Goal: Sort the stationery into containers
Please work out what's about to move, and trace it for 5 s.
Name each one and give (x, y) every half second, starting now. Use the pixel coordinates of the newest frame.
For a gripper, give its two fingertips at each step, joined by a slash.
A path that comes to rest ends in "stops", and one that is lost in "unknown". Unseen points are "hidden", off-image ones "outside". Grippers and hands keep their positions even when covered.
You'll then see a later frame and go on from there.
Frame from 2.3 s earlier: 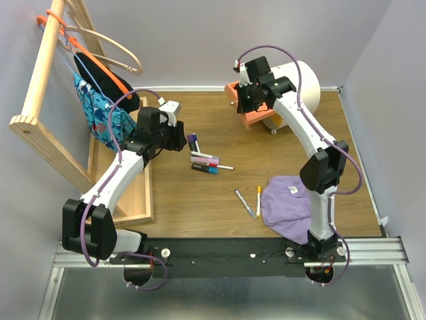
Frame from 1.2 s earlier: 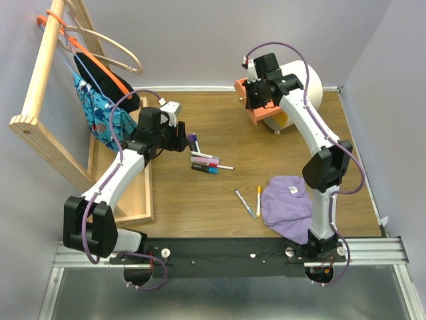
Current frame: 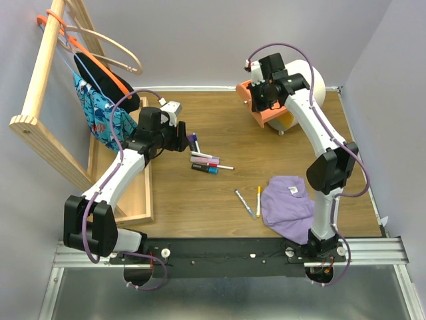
cream round organizer with orange drawer: (282, 95) (285, 95) (286, 95) (287, 96) (288, 96) (293, 97) (294, 97) (300, 94) stops
robot's right gripper: (254, 109)/(254, 109) (259, 111)/(259, 111) (264, 116)/(264, 116) (265, 116)/(265, 116) (267, 112)/(267, 112) (273, 115)/(273, 115) (274, 116)/(274, 116) (282, 110)/(282, 110) (286, 111)/(286, 111) (284, 114)/(284, 114) (288, 113)/(288, 113)

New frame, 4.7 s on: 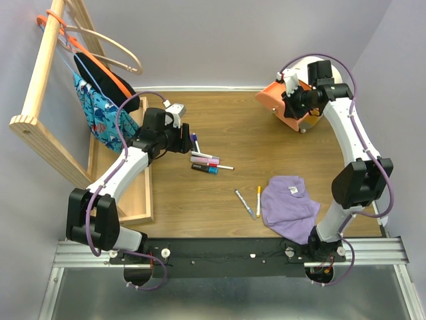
black highlighter with blue cap: (204, 169) (204, 169) (204, 169) (204, 169) (204, 169) (204, 169) (204, 169) (206, 165) (209, 158) (212, 151) (236, 111)
robot's left gripper: (181, 142)/(194, 145) (182, 142)/(195, 145) (184, 142)/(197, 146) (186, 142)/(198, 146) (189, 145)/(202, 151) (182, 164)/(197, 179) (173, 181)/(182, 201) (168, 180)/(180, 201) (167, 177)/(179, 197) (167, 174)/(180, 194) (184, 165)/(194, 187)
robot's right gripper: (285, 113)/(285, 113) (289, 112)/(290, 112) (293, 104)/(298, 98) (296, 103)/(301, 98) (293, 103)/(305, 91) (249, 165)/(252, 154) (217, 166)/(217, 158) (202, 170)/(202, 163) (201, 174)/(202, 166) (206, 170)/(207, 168) (242, 97)/(244, 94)

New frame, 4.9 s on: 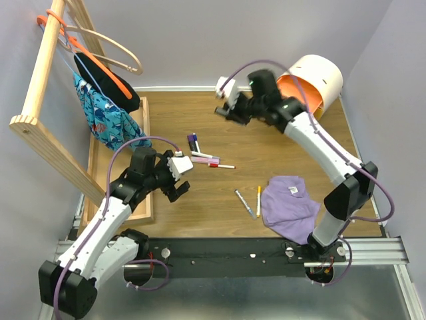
black highlighter with blue cap: (228, 114) (259, 104) (289, 94) (291, 96) hidden hidden hidden hidden hidden hidden hidden
white and light blue pen: (245, 204) (245, 204) (245, 204) (245, 204) (245, 204) (245, 204) (245, 203) (246, 200) (247, 134) (281, 80) (292, 81)
robot's left gripper: (178, 168)/(189, 189) (192, 159)/(201, 182) (192, 158)/(202, 181) (193, 157)/(203, 179) (183, 150)/(198, 168) (179, 154)/(195, 172) (176, 152)/(192, 169) (175, 152)/(192, 168) (182, 150)/(197, 169) (192, 148)/(206, 168) (193, 147)/(206, 167)
robot's right gripper: (226, 117)/(227, 114) (279, 81)/(281, 78) (291, 87)/(294, 84) (290, 87)/(298, 79) (246, 174)/(251, 166) (234, 199)/(240, 192) (235, 199)/(241, 193) (241, 199)/(241, 198) (234, 136)/(234, 136) (273, 71)/(273, 71) (292, 64)/(292, 64)

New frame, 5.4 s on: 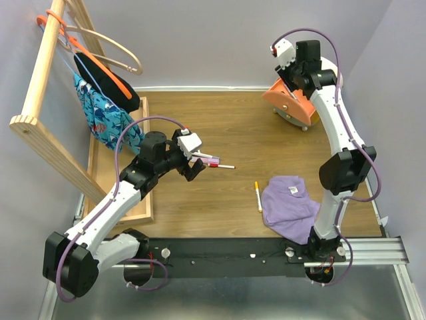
white marker with yellow cap: (258, 197) (258, 197) (258, 197) (258, 197) (258, 188) (255, 125) (266, 81) (282, 79) hidden hidden (287, 93)
robot's left gripper: (193, 147)/(206, 166) (191, 145)/(206, 163) (190, 145)/(205, 163) (187, 144)/(203, 161) (186, 144)/(202, 161) (189, 144)/(203, 164) (196, 149)/(206, 171) (196, 148)/(207, 170) (196, 148)/(207, 170) (190, 144)/(203, 166) (183, 155)/(194, 178)
robot's right gripper: (288, 82)/(296, 76) (257, 119)/(266, 113) (246, 176)/(255, 175) (248, 184)/(257, 183) (254, 189)/(257, 189) (237, 138)/(237, 138) (272, 59)/(272, 59) (283, 69)/(283, 69) (281, 80)/(290, 73) (239, 132)/(245, 120) (225, 164)/(225, 157)

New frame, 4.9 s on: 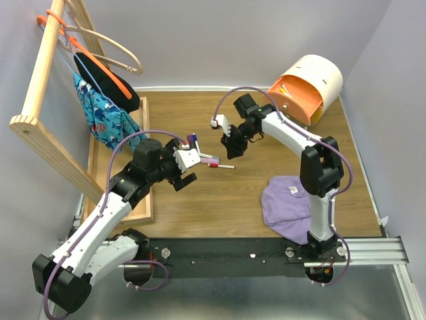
white marker with red cap: (222, 166) (222, 166) (221, 169) (221, 169) (221, 169) (229, 171) (272, 93) (289, 74) (292, 93) (301, 87) (301, 87)
robot's left gripper: (183, 153)/(195, 176) (182, 156)/(193, 178) (178, 155)/(190, 177) (171, 141)/(185, 162) (167, 147)/(181, 168) (169, 147)/(183, 168) (176, 148)/(189, 168) (178, 148)/(191, 169) (184, 148)/(194, 170) (177, 146)/(189, 169) (171, 151)/(183, 174)
robot's right gripper: (227, 159)/(228, 151) (216, 167)/(217, 160) (216, 167)/(217, 160) (218, 163)/(220, 156) (223, 174)/(224, 168) (229, 171)/(229, 171) (272, 94)/(272, 94) (289, 76)/(289, 76) (281, 85)/(290, 76) (228, 147)/(231, 137) (209, 154)/(210, 147)

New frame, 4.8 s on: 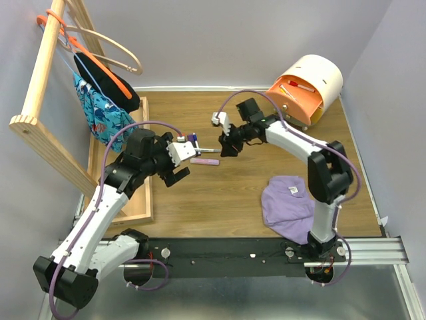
pink highlighter: (205, 161) (205, 161) (205, 160) (220, 144) (260, 91) (284, 71) (290, 79) hidden hidden hidden hidden
robot's left gripper: (174, 150)/(185, 173) (169, 151)/(181, 173) (168, 152)/(181, 173) (171, 153)/(183, 175) (188, 157)/(195, 180) (190, 155)/(198, 179) (190, 155)/(197, 178) (185, 154)/(193, 178) (175, 167)/(183, 191) (172, 165)/(181, 188) (172, 163)/(182, 186)
robot's right gripper: (220, 156)/(222, 147) (207, 159)/(207, 151) (210, 165)/(210, 156) (222, 167)/(222, 164) (265, 84)/(268, 81) (290, 77)/(294, 75) (289, 92)/(302, 84) (259, 105)/(266, 94) (223, 142)/(224, 132) (208, 149)/(207, 139) (203, 155)/(201, 145)

